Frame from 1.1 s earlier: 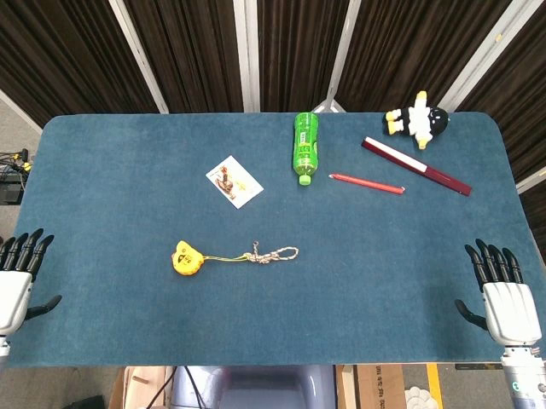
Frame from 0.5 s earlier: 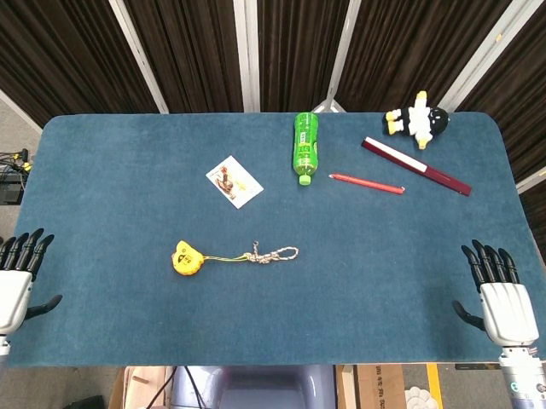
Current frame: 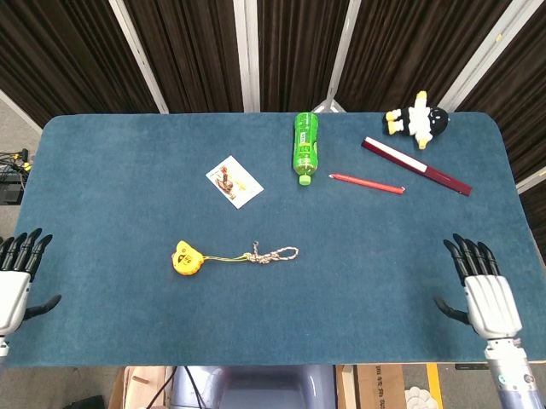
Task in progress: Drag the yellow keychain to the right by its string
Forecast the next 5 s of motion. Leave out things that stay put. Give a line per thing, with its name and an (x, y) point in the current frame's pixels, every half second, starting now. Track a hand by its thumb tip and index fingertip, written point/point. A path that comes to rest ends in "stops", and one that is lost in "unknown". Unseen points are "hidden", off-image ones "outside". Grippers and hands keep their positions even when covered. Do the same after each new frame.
yellow keychain: (188, 259) (188, 259) (188, 259) (188, 259) (188, 259) (188, 259) (188, 259) (188, 259) (188, 259) (206, 262) (228, 264)
right robot hand: (435, 297)/(444, 240) (383, 273)/(386, 230) (330, 257)/(329, 235) (306, 256)/(304, 237) (301, 256)/(298, 243) (298, 255)/(296, 246) (296, 255)/(294, 248) (293, 255)/(292, 250) (298, 255)/(297, 251) (320, 247)/(318, 243) (339, 238)/(338, 234)

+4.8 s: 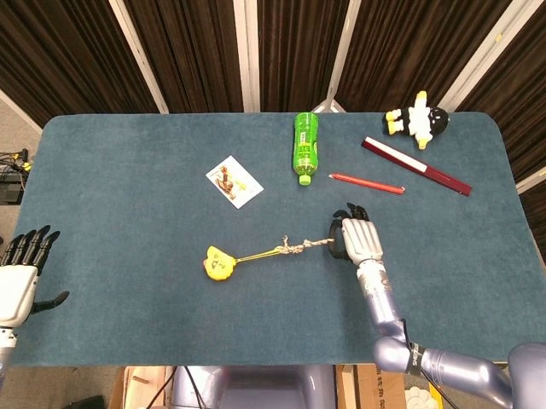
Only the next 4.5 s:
yellow keychain: (219, 264) (242, 265) (266, 263) (292, 261) (318, 259) (340, 256) (361, 251) (373, 246) stops
right robot hand: (332, 242)/(330, 239) (351, 232)/(350, 228) (371, 222)/(371, 218) (394, 211)/(394, 207) (418, 204)/(419, 200) (437, 196)/(439, 191) (456, 186)/(460, 181) (467, 186)/(473, 172) (458, 203)/(478, 162) (461, 234)/(479, 177)

